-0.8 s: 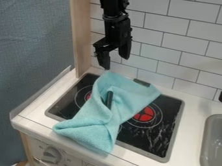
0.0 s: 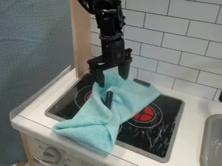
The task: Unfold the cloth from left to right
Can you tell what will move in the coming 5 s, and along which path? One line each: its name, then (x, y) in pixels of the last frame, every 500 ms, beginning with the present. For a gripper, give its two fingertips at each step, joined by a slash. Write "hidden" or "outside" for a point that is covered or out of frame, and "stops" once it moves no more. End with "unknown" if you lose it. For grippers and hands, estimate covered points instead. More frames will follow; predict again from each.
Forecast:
light blue cloth: (106, 112) (106, 112) (106, 112) (106, 112) (106, 113) (106, 112) (108, 113) (111, 114) (117, 116) (120, 117) (121, 118)
black robot gripper: (103, 87)/(125, 80) (102, 94)/(123, 88) (102, 101)/(122, 95) (103, 106)/(119, 102) (106, 105)/(113, 103) (109, 102)/(113, 101) (122, 94)/(126, 92) (144, 97)/(148, 95) (163, 107)/(168, 106) (165, 113)/(176, 112) (163, 115)/(182, 113)

